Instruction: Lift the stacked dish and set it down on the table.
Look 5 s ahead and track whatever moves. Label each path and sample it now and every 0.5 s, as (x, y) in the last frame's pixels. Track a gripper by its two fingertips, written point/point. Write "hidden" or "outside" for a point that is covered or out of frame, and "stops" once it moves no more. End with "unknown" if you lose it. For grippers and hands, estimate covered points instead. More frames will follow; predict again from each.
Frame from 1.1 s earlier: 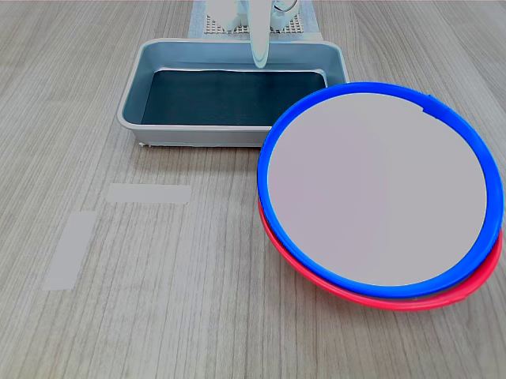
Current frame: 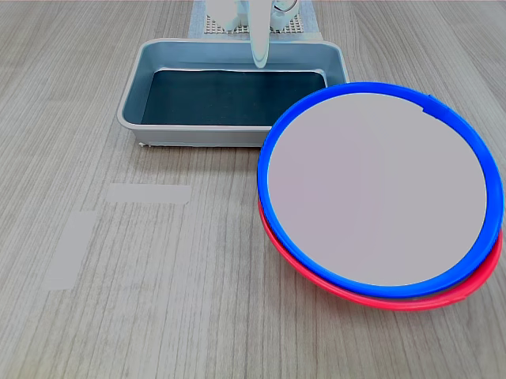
blue-rimmed white dish: (380, 190) (380, 190) (380, 190) (380, 190) (386, 189) (333, 179) (237, 165) (142, 150) (134, 175) (126, 200) (123, 208)
white robot gripper: (260, 62)/(260, 67) (262, 62)/(262, 67) (314, 13)/(301, 34) (346, 76)/(325, 75) (349, 118)/(332, 107) (301, 113)/(292, 104) (229, 99)/(226, 92) (157, 85)/(160, 79) (152, 113)/(156, 106) (148, 141)/(152, 132) (139, 155)/(149, 141)

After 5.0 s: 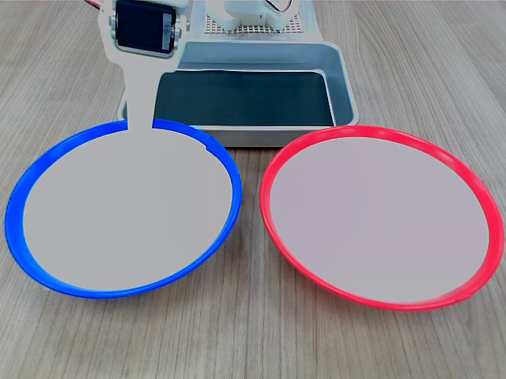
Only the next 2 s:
white robot gripper: (139, 155)/(149, 141) (187, 54)/(188, 58) (271, 32)/(271, 37) (258, 55)/(258, 61) (256, 61)/(256, 67)

